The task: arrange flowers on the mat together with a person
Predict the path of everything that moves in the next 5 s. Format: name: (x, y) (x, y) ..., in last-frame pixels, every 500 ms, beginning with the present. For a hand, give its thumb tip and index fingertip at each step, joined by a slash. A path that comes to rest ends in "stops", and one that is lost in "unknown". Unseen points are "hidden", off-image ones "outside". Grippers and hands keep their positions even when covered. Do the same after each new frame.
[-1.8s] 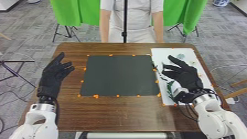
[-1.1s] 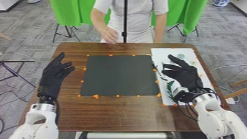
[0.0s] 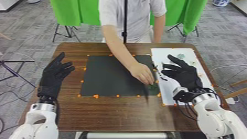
green leafy sprig: (152, 84) (127, 83) (102, 83) (97, 83) stops
olive branched sprig with buds: hidden hidden hidden hidden hidden (199, 92) (199, 92) (199, 92) (200, 93) (200, 93) (188, 84)
left black-gloved robot hand: (74, 68)/(63, 53) (74, 68)/(63, 53) (74, 68)/(63, 53) (74, 67)/(63, 52) (74, 67)/(63, 51) (74, 68)/(63, 53) (74, 70)/(63, 54) (73, 69)/(63, 54) (73, 68)/(62, 52) (73, 67)/(61, 51) (69, 67)/(58, 51)
right black-gloved robot hand: (161, 71)/(168, 56) (161, 71)/(168, 56) (161, 71)/(168, 55) (161, 71)/(168, 55) (162, 70)/(168, 55) (180, 69)/(181, 54) (201, 76)/(201, 67) (204, 82)/(205, 76) (203, 88)/(205, 83) (201, 93)/(205, 90) (191, 83)/(195, 80)
human hand on the left: (151, 78)/(153, 83) (127, 79)/(127, 83) (104, 79)/(102, 83) (93, 57)/(90, 62) (103, 45)/(100, 48) outside outside outside outside outside outside

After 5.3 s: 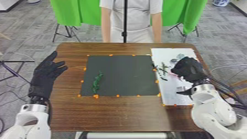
olive branched sprig with buds: (168, 71) (128, 74) (115, 73) (115, 85) (115, 86) stops
right black-gloved robot hand: (171, 71)/(175, 68) (130, 72)/(134, 68) (118, 73)/(120, 69) (113, 82)/(115, 78) (110, 82)/(111, 78) (131, 66)/(130, 56) (152, 52)/(149, 37) (167, 63)/(174, 48) (166, 73)/(173, 58) (165, 69)/(172, 55) (164, 70)/(170, 55)
human hand on the left: outside outside outside outside outside outside outside outside (109, 43)/(106, 46) (128, 55)/(127, 59) (154, 66)/(153, 68)

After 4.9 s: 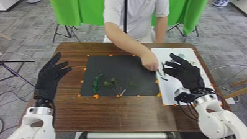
dark V-shaped sprig: (160, 71) (152, 76) (143, 80) (137, 84) stops
large pink flower: hidden hidden hidden (174, 73) (174, 73) (174, 73) (174, 73) (175, 72) (176, 69) (125, 69) (86, 82)
left black-gloved robot hand: (71, 69)/(59, 53) (71, 69)/(59, 53) (71, 69)/(59, 54) (71, 69)/(59, 54) (70, 69)/(58, 53) (70, 66)/(58, 49) (70, 64)/(59, 47) (71, 64)/(59, 47) (71, 64)/(59, 47) (71, 62)/(59, 44) (79, 55)/(68, 37)
right black-gloved robot hand: (164, 70)/(170, 55) (164, 70)/(171, 55) (165, 70)/(172, 55) (167, 69)/(173, 55) (177, 66)/(177, 55) (175, 70)/(177, 61) (171, 77)/(173, 68) (172, 75)/(173, 70) (173, 72)/(173, 68) (125, 73)/(123, 68) (86, 84)/(82, 78)
human hand on the left: (157, 68)/(156, 70) (141, 57)/(140, 60) (125, 46)/(123, 50) (112, 38)/(110, 42) outside outside outside outside outside outside outside

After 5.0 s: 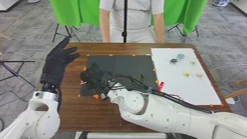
large pink flower: (86, 82) (87, 83) (88, 85) (89, 87) stops
small yellow flower: (186, 74) (186, 74) (186, 74) (186, 74) hidden hidden hidden hidden hidden (115, 62) (111, 64)
left black-gloved robot hand: (79, 55)/(68, 37) (87, 52)/(77, 34) (84, 51)/(73, 33) (78, 49)/(66, 32) (73, 53)/(61, 36) (68, 61)/(56, 44) (68, 66)/(56, 51) (66, 68)/(53, 52) (67, 67)/(54, 50) (70, 65)/(57, 49) (72, 66)/(59, 49)
right black-gloved robot hand: (86, 84)/(82, 78) (87, 85)/(83, 79) (84, 81)/(82, 73) (80, 76)/(81, 66) (107, 70)/(110, 58) (155, 64)/(160, 49) (166, 69)/(172, 54) (166, 72)/(172, 57) (165, 72)/(171, 57) stops
human hand on the left: outside outside outside outside outside outside (108, 30)/(105, 35) (149, 53)/(150, 53) (143, 58)/(144, 59) (122, 59)/(122, 61) (113, 52)/(112, 56)

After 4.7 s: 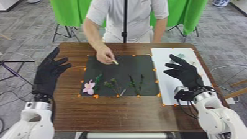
small yellow flower: (115, 62) (108, 65) (101, 69) (100, 70) (100, 70) (100, 70) (100, 70) (100, 70) (100, 70) (100, 70) hidden
small peach flower: (200, 75) (200, 75) (200, 75) hidden (200, 75) hidden hidden hidden (148, 65) (110, 65) hidden
left black-gloved robot hand: (71, 65)/(58, 48) (73, 66)/(60, 49) (75, 67)/(63, 51) (74, 66)/(62, 49) (74, 65)/(62, 48) (74, 64)/(62, 46) (75, 64)/(63, 47) (75, 65)/(62, 48) (70, 62)/(56, 45) (69, 58)/(54, 40) (70, 57)/(55, 39)
right black-gloved robot hand: (164, 71)/(170, 56) (164, 72)/(170, 56) (165, 72)/(170, 56) (181, 72)/(182, 54) (197, 66)/(201, 58) (195, 73)/(201, 67) (195, 75)/(198, 70) (187, 74)/(189, 69) (147, 67)/(146, 62) (107, 69)/(104, 63) (99, 74)/(95, 69)
human hand on the left: (114, 59)/(113, 62) (113, 48)/(112, 51) (112, 37)/(110, 41) outside outside outside outside outside outside outside outside

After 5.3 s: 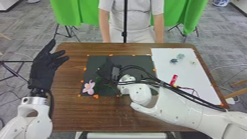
dark blue flower: (174, 61) (174, 61) (174, 61) hidden hidden hidden (174, 61) (174, 61) (146, 70) (125, 81) (122, 83)
left black-gloved robot hand: (69, 58)/(54, 40) (68, 58)/(54, 40) (68, 61)/(53, 43) (66, 62)/(51, 45) (66, 63)/(52, 47) (67, 65)/(54, 49) (67, 66)/(53, 50) (67, 67)/(54, 51) stops
right black-gloved robot hand: (101, 77)/(97, 72) (101, 77)/(97, 73) (105, 77)/(100, 70) (119, 56)/(114, 48) (151, 53)/(152, 39) (164, 65)/(170, 49) (166, 71)/(172, 55) stops
human hand on the left: outside outside outside outside outside outside (108, 33)/(108, 39) (158, 54)/(160, 51) (147, 67)/(145, 69) (127, 77)/(122, 81) (111, 40)/(109, 44)

